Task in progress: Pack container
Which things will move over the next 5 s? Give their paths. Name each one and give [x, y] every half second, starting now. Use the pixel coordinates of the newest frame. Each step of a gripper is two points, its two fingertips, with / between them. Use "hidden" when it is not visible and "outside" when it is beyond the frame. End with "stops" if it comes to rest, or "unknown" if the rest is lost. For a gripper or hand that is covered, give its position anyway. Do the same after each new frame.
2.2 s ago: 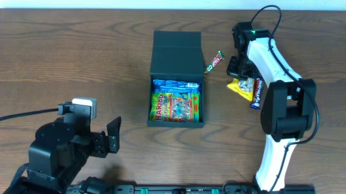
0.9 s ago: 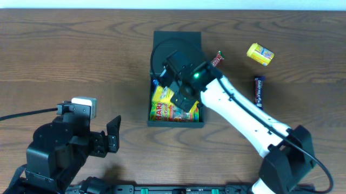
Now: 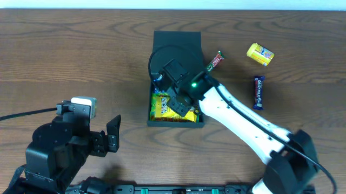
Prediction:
yellow candy bag: [175, 109] [176, 109] [177, 110] [179, 109] [180, 109] stops
robot's right gripper: [176, 104]/[182, 97] [176, 110]/[176, 110] [176, 115]/[176, 115] [171, 113]/[171, 113] [175, 113]/[190, 107] [183, 107]/[183, 107] [192, 107]/[192, 107] [180, 102]/[198, 97] [180, 107]/[180, 107] [177, 118]/[177, 118] [175, 120]/[175, 120]

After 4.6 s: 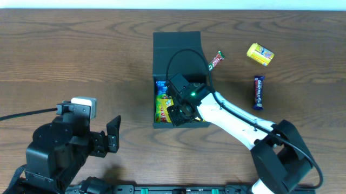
robot's right gripper: [177, 119]/[177, 119] [175, 121]/[175, 121] [174, 118]/[174, 118] [176, 110]/[176, 110] [179, 109]/[179, 109] [177, 99]/[177, 99] [173, 113]/[173, 113] [173, 118]/[173, 118] [203, 76]/[203, 76] [258, 76]/[258, 76] [251, 83]/[272, 86]

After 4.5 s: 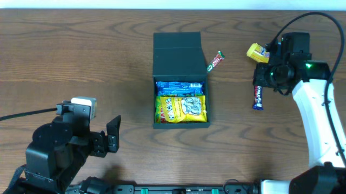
yellow gum bottle: [261, 54] [261, 54] [261, 54] [260, 53] [260, 51] [259, 48] [257, 48] [255, 48] [255, 46] [244, 38] [196, 56]
robot's left gripper: [85, 112]/[119, 117] [86, 112]/[119, 117] [87, 106]/[121, 112] [96, 93]/[129, 98] [103, 83]/[134, 87] [103, 83]/[134, 87] [102, 83]/[134, 87] [102, 83]/[134, 87] [102, 83]/[133, 87] [101, 87]/[133, 90] [101, 92]/[132, 96]
robot's right gripper: [258, 76]/[258, 76] [251, 83]/[272, 86] [250, 58]/[278, 59] [255, 44]/[281, 41] [258, 49]/[280, 41] [252, 63]/[270, 55] [249, 54]/[268, 44] [248, 55]/[260, 50] [250, 55]/[260, 52] [240, 40]/[251, 36] [183, 67]/[195, 62]

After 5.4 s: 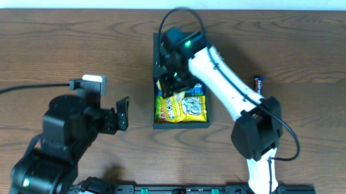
yellow gum bottle: [170, 89] [166, 104] [162, 109] [160, 107] stops
red and green candy bar: [214, 63] [214, 63] [214, 63] hidden hidden [214, 63] [214, 64] [210, 67] [201, 70] [192, 73] [179, 83]
robot's left gripper: [94, 95]/[127, 99] [91, 98]/[124, 103] [91, 98]/[125, 103] [93, 99]/[126, 103] [93, 99]/[126, 104] [93, 102]/[126, 106] stops
robot's right gripper: [163, 99]/[176, 95] [158, 112]/[172, 110] [153, 105]/[171, 101] [180, 86]/[180, 86] [216, 53]/[216, 53] [204, 59]/[213, 66] [206, 65]/[215, 71] [209, 69]/[212, 71] [224, 66]/[227, 67] [213, 60]/[216, 58] [182, 86]/[183, 83]

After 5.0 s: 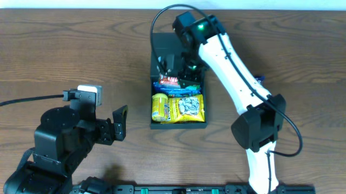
yellow candy bag: [182, 109] [182, 109] [185, 96] [185, 96] [184, 97] [182, 97] [180, 98] [178, 98] [179, 98] [181, 99] [183, 100]
yellow gum bottle: [160, 107] [160, 107] [163, 96] [163, 96] [162, 97] [160, 97] [158, 97] [156, 98] [156, 97] [158, 96] [159, 95]
red and green candy bar: [179, 83] [177, 86] [174, 74] [174, 73] [173, 74] [171, 74] [170, 74] [168, 74] [169, 75] [170, 76] [172, 77]
dark box with open lid: [177, 81] [177, 81] [176, 71] [176, 71] [175, 71] [174, 71] [172, 71] [170, 72] [171, 72] [173, 73] [176, 73]
blue snack packet: [177, 89] [177, 89] [177, 78] [177, 78] [176, 78] [174, 78] [172, 78] [171, 79] [171, 79] [173, 80] [175, 80]
robot's right gripper: [182, 86]/[183, 83] [180, 88]/[180, 82] [185, 87]/[188, 62] [216, 58]/[216, 58] [204, 77]/[212, 73] [201, 78]/[208, 74] [199, 80]/[205, 77] [195, 78]/[201, 75] [194, 83]/[200, 81] [201, 85]/[201, 85] [204, 85]/[204, 85]

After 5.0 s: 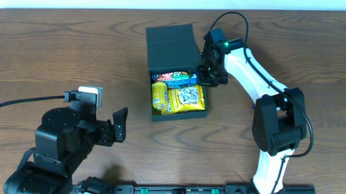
purple Dairy Milk bar: [258, 93] [258, 93] [258, 93] [258, 93] [258, 93] [258, 93] [258, 93] [258, 93] [259, 83] [249, 74] [204, 75]
robot's right gripper: [204, 85]/[204, 85] [206, 86]/[206, 86] [202, 78]/[226, 77] [266, 65]/[295, 68] [260, 82]/[280, 84] [251, 90]/[268, 92] [249, 94]/[263, 96] [249, 95]/[262, 96] [254, 95]/[259, 96] [251, 67]/[255, 67] [197, 82]/[198, 79]

